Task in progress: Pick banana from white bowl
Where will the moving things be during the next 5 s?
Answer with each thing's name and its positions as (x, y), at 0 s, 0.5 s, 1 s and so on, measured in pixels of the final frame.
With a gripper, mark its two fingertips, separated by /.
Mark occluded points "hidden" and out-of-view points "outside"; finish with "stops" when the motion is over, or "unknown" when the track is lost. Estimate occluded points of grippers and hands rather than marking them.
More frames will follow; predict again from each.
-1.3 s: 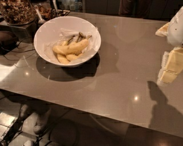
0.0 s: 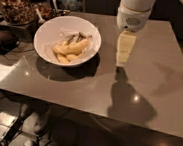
robot gripper: (120, 66)/(122, 29) (116, 64)/(118, 29) (104, 58)/(106, 25) (91, 54)/(92, 24) (81, 54)/(82, 26) (75, 55)/(74, 29) (73, 57)/(72, 33) (73, 60)/(71, 36) (75, 59)/(74, 41) (75, 56)/(74, 45) (74, 54)/(74, 46)

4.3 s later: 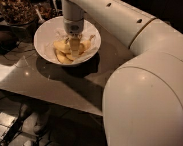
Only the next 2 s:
robot gripper: (75, 56)/(74, 44) (74, 54)/(74, 45) (74, 53)/(74, 44) stops

